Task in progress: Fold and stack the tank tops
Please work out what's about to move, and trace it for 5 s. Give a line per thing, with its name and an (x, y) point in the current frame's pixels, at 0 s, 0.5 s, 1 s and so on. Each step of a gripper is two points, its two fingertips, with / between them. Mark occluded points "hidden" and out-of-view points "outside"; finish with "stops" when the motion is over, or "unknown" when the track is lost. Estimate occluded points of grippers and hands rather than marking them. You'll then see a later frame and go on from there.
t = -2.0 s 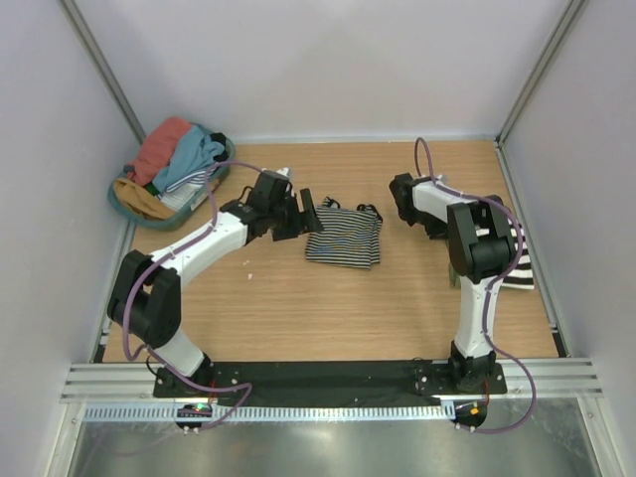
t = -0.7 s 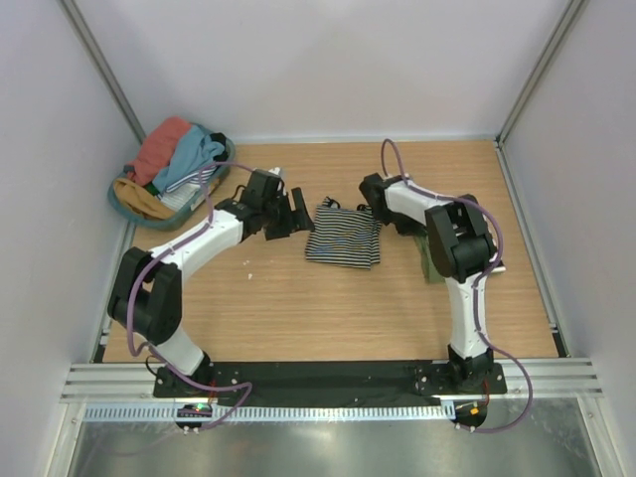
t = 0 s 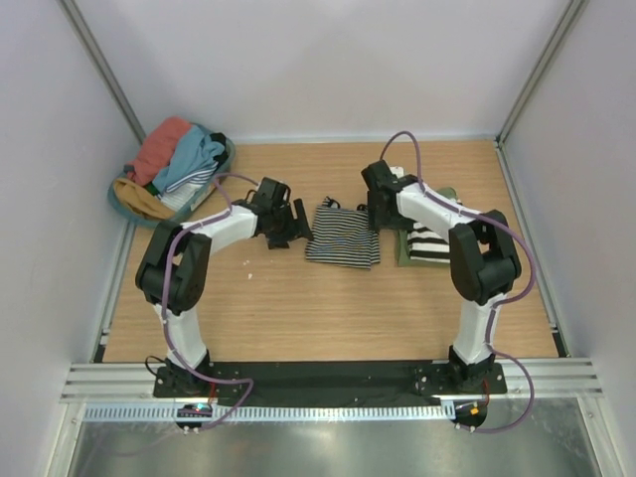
thin-striped black and white tank top: (344, 236) (342, 235) (342, 235) (343, 235) (356, 222) (379, 206) (424, 214) (446, 228) (446, 234) stops
robot's left gripper: (290, 246)/(312, 237) (302, 233)/(321, 224) (310, 231)/(325, 224) (321, 231)/(321, 231) (333, 223)/(333, 223) (353, 197)/(354, 196) (405, 199)/(405, 199) (426, 225)/(427, 225) (405, 225)/(427, 217) (420, 190)/(437, 183) (423, 208)/(425, 208)
robot's right gripper: (380, 230)/(402, 230) (364, 238)/(377, 240) (366, 237)/(366, 237) (367, 238)/(367, 238) (376, 216)/(376, 216) (396, 191)/(396, 191) (445, 192)/(445, 192) (466, 232)/(471, 236) (473, 220)/(491, 233) (466, 211)/(468, 213) (478, 232)/(478, 232)

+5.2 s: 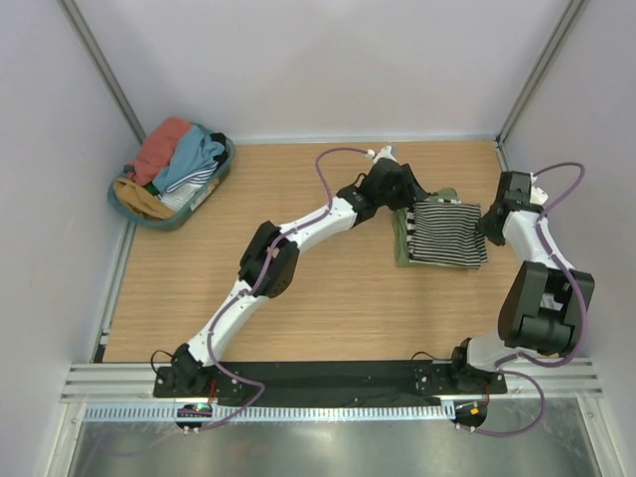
thin-striped black and white tank top: (446, 235) (446, 235) (455, 235) (492, 238) (523, 243) stops
wide-striped black and white tank top: (438, 232) (438, 232) (447, 232) (483, 234) (510, 237) stops
olive green tank top: (432, 230) (432, 230) (441, 230) (476, 232) (500, 237) stops
teal blue tank top: (189, 158) (189, 158) (189, 158) (189, 158) (189, 158) (191, 156) (199, 142) (273, 240) (297, 281) (299, 286) (299, 286)
blue and white striped garment: (187, 187) (187, 187) (187, 187) (187, 187) (187, 187) (187, 187) (187, 187) hidden (185, 185) (182, 170) (178, 147)
robot's left gripper: (415, 200)/(427, 196) (374, 189)/(401, 184) (267, 184)/(291, 168) (229, 186)/(250, 166) (179, 177)/(201, 154) (196, 168)/(197, 167) (187, 124)/(187, 124) (260, 156)/(281, 147) (172, 178)/(199, 157) (192, 196)/(192, 195) (167, 140)/(168, 140)
robot's right gripper: (484, 232)/(490, 238) (438, 208)/(454, 217) (383, 236)/(395, 239) (448, 233)/(461, 242) (396, 209)/(416, 217) (371, 226)/(391, 231) (369, 227)/(387, 231) (376, 223)/(394, 227) (375, 225)/(393, 229) (373, 227)/(391, 232) (352, 248)/(369, 251)

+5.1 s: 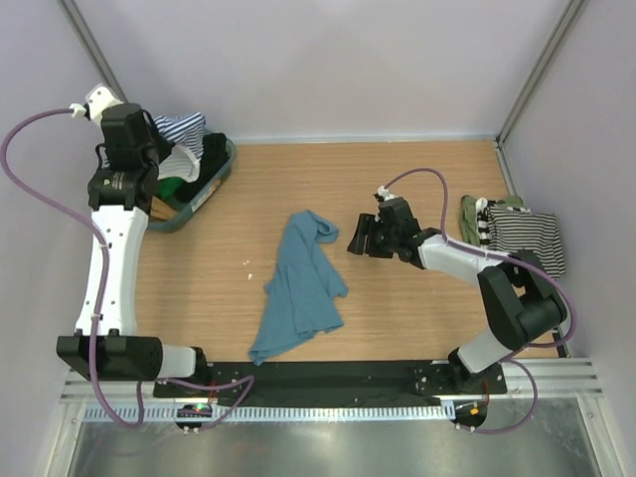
teal blue tank top: (299, 286) (299, 286) (299, 286) (302, 287) (318, 286) (335, 273) (348, 264) (347, 264) (328, 259) (324, 263) (322, 263)
blue and white striped garment: (177, 142) (178, 171) (174, 185) stops
robot's left gripper: (160, 138)/(160, 138) (163, 161)/(168, 157) (178, 168)/(208, 149) (236, 190)/(270, 181) (288, 232)/(319, 232) (318, 275)/(341, 279) (345, 308)/(367, 316) (343, 307)/(343, 308) (273, 228)/(273, 228) (268, 233)/(268, 233) (262, 229)/(263, 229)
robot's right gripper: (349, 248)/(366, 250) (329, 258)/(347, 257) (327, 242)/(343, 241) (341, 228)/(342, 228) (364, 201)/(364, 201) (389, 190)/(389, 190) (392, 196)/(392, 196) (406, 202)/(406, 202) (408, 242)/(420, 246) (380, 236)/(390, 239) (352, 239)/(362, 240)

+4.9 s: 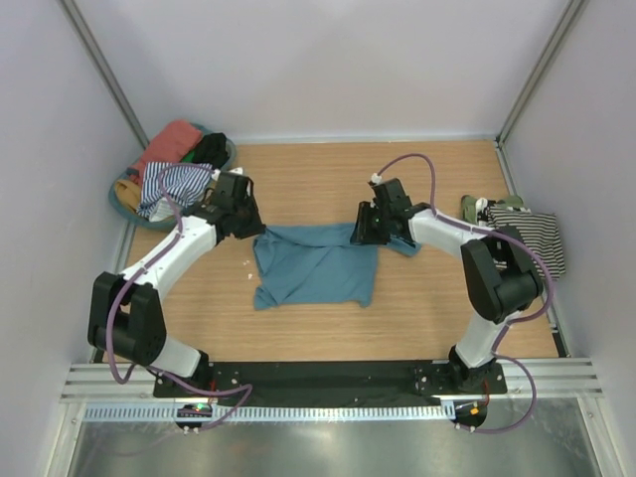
teal blue tank top: (322, 263) (321, 262) (322, 263) (324, 260) (324, 260) (324, 260) (324, 260) (324, 260) (324, 260) (321, 251) (318, 229)
robot's left gripper: (263, 230)/(263, 230) (259, 225)/(259, 225) (249, 226)/(262, 221) (249, 234)/(259, 230) (245, 245)/(256, 239) (249, 245)/(256, 241) (246, 245)/(257, 239) (247, 245)/(257, 240) (251, 248)/(253, 247) (252, 231)/(252, 230) (245, 161)/(245, 161)
robot's right gripper: (352, 240)/(362, 241) (355, 237)/(358, 237) (359, 227)/(359, 227) (359, 218)/(359, 218) (359, 218)/(359, 218) (360, 217)/(360, 217) (360, 219)/(360, 219) (360, 220)/(360, 220) (359, 220)/(359, 220) (363, 213)/(363, 213) (384, 158)/(384, 158)

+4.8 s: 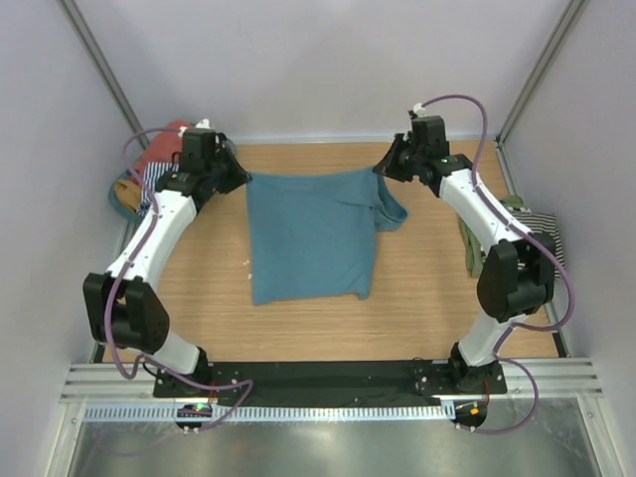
teal blue tank top: (316, 232) (324, 233) (333, 239) (325, 185) (322, 173) (329, 237) (334, 254) (335, 221) (335, 213) stops
robot's left gripper: (250, 177)/(250, 177) (220, 153)/(220, 153) (223, 156)/(224, 156) (245, 133)/(245, 133) (220, 159)/(220, 159) (236, 156)/(236, 156) (268, 199)/(268, 198) (257, 178)/(278, 160) (248, 222)/(274, 205) (229, 245)/(255, 227) (248, 272)/(273, 260)
robot's right gripper: (376, 170)/(376, 170) (410, 143)/(410, 143) (424, 148)/(424, 148) (394, 131)/(394, 131) (413, 149)/(413, 149) (393, 147)/(393, 147) (366, 190)/(366, 190) (367, 170)/(383, 178) (349, 197)/(363, 196) (354, 207)/(369, 204) (360, 205)/(360, 205)

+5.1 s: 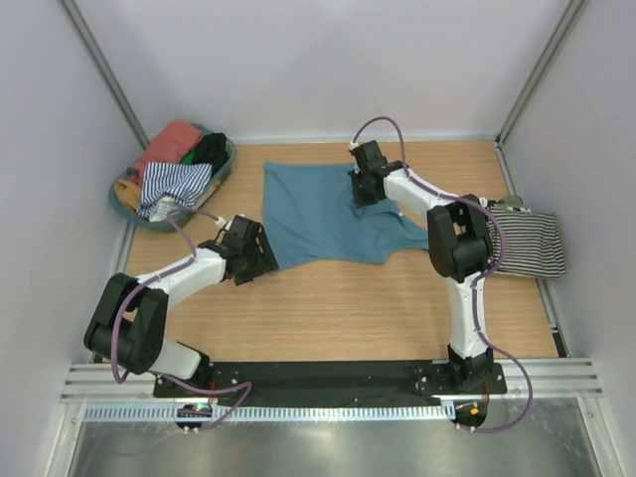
teal blue tank top: (335, 213) (335, 213) (337, 213) (338, 213) (338, 214) (337, 216) (335, 218) (330, 221) stops
robot's left gripper: (253, 277)/(275, 267) (273, 266)/(274, 266) (273, 267)/(273, 267) (272, 268)/(272, 268) (274, 271)/(275, 271) (274, 274)/(274, 274) (268, 276)/(269, 276) (251, 282)/(264, 278) (253, 291)/(267, 285) (253, 281)/(267, 276) (259, 281)/(259, 281)
robot's right gripper: (360, 205)/(360, 205) (378, 189)/(378, 189) (424, 157)/(425, 158) (420, 177)/(431, 186) (382, 227)/(391, 231) (384, 255)/(396, 260) (385, 261)/(385, 261) (385, 256)/(392, 259) (371, 269)/(383, 273) (371, 275)/(371, 275) (373, 276)/(373, 276)

